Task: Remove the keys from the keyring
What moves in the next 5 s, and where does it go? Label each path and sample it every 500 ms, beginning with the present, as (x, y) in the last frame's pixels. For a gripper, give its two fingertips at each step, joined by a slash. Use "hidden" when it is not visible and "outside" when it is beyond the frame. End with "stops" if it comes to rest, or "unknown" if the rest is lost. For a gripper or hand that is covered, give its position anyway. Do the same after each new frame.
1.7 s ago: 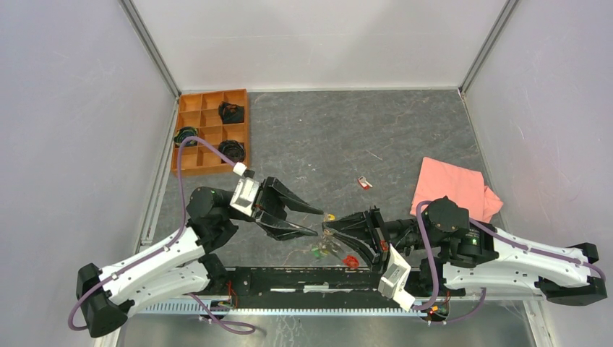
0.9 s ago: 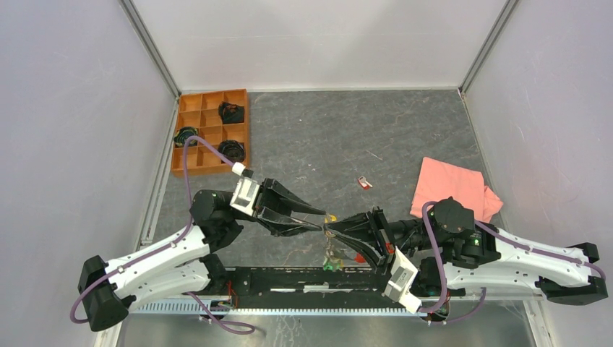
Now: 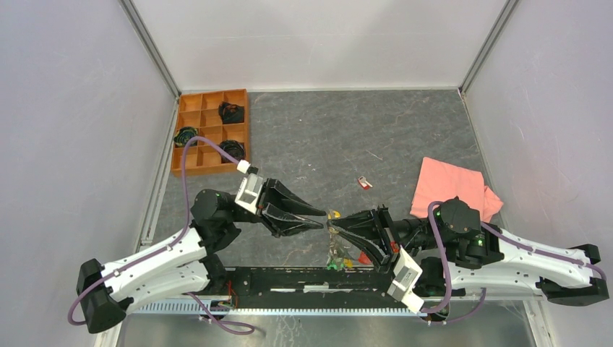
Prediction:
metal keyring with red handle and tagged keys: (340, 248) (330, 250) (319, 252) (321, 247) (326, 240) (326, 234) (326, 229) (326, 224) (320, 220) (317, 217) (315, 216)
key with yellow tag: (334, 215) (332, 213) (329, 212) (328, 208) (328, 203) (333, 201) (338, 199) (342, 197) stops
robot's left gripper: (326, 215)/(324, 225) (327, 219)/(324, 228) (331, 223)/(327, 232) (330, 221)/(327, 230) (331, 221)/(328, 227) (330, 218)/(330, 218) (328, 210)/(328, 210) (330, 203)/(330, 203) (330, 200)/(330, 200) stops
robot's right gripper: (328, 224)/(328, 224) (325, 224)/(325, 224) (321, 223)/(321, 223) (319, 217)/(319, 217) (319, 210)/(319, 210) (320, 203)/(320, 203) (326, 202)/(326, 202) (332, 206)/(332, 206) stops

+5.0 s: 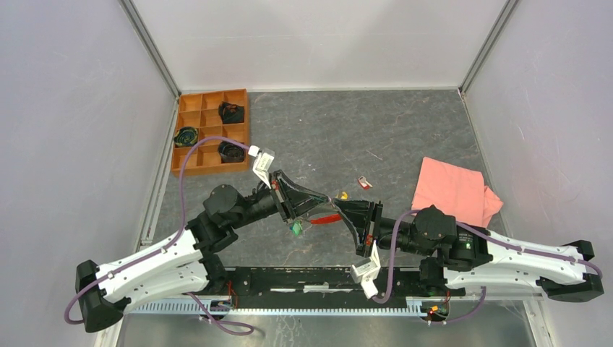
key with yellow tag: (343, 196) (343, 195) (344, 194) (343, 194) (341, 193) (338, 193) (335, 193) (335, 191) (336, 186) (332, 184) hidden
robot's left gripper: (327, 195)/(327, 195) (323, 195)/(323, 195) (322, 195)/(322, 195) (322, 197)/(322, 197) (322, 198)/(322, 198) (322, 202)/(322, 202) (323, 208)/(323, 208) (323, 208)/(324, 209) (313, 193)/(315, 201) (311, 190)/(313, 198) (311, 189)/(313, 196)
robot's right gripper: (331, 204)/(331, 204) (330, 202)/(330, 202) (331, 201)/(331, 201) (330, 201)/(330, 201) (328, 201)/(328, 201) (325, 199)/(325, 199) (324, 198)/(324, 198) (324, 196)/(324, 196) (326, 190)/(326, 190) (319, 184)/(319, 184) (322, 181)/(322, 181)

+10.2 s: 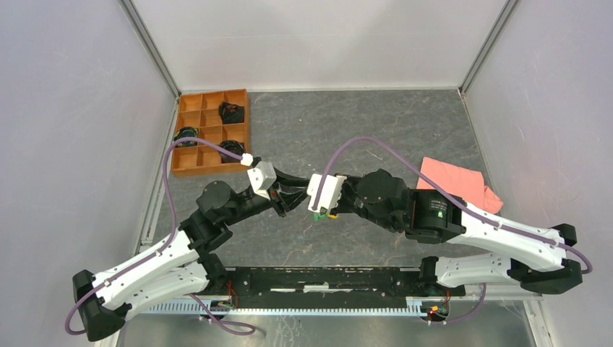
key with yellow tag: (331, 215) hidden (319, 208) (319, 208) hidden hidden hidden hidden hidden hidden hidden

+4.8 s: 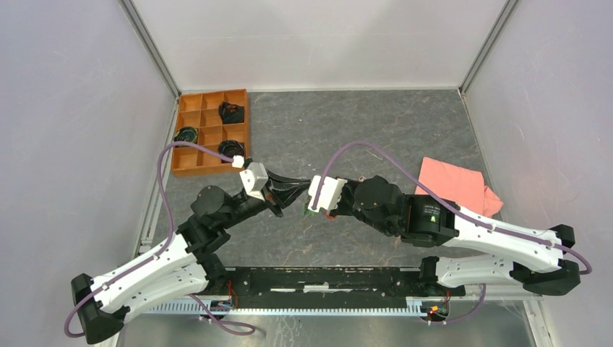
robot's right gripper: (331, 181)/(331, 181) (335, 184)/(335, 184) (348, 184)/(348, 184) (356, 183)/(356, 183) (360, 183)/(360, 183) (361, 184)/(361, 184) (350, 186)/(350, 186) (349, 187)/(351, 186) (348, 181)/(355, 177) (345, 168)/(353, 160) (325, 178)/(331, 168)

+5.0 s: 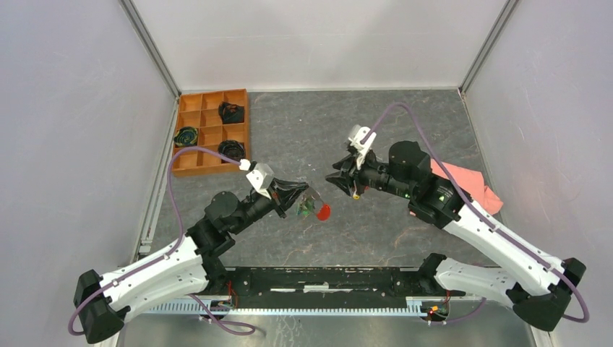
metal keyring with red handle and tagged keys: (315, 201) (318, 202) (320, 201) (322, 199) (322, 203) (322, 179) (323, 148) (311, 142) (307, 140) (304, 140) (285, 143)
robot's left gripper: (308, 184)/(308, 184) (310, 184)/(310, 184) (313, 184)/(313, 184) (315, 181)/(315, 181) (309, 168)/(318, 174) (294, 158)/(309, 160) (289, 158)/(303, 154) (301, 153)/(311, 147) (308, 142)/(309, 141) (306, 140)/(306, 140) (285, 145)/(285, 145)
robot's right gripper: (327, 176)/(333, 166) (320, 195)/(325, 185) (321, 199)/(325, 190) (325, 198)/(327, 194) (327, 199)/(327, 199) (328, 171)/(328, 171) (335, 150)/(335, 150) (325, 145)/(325, 145) (322, 148)/(322, 148) (316, 153)/(317, 156) (328, 162)/(333, 162)

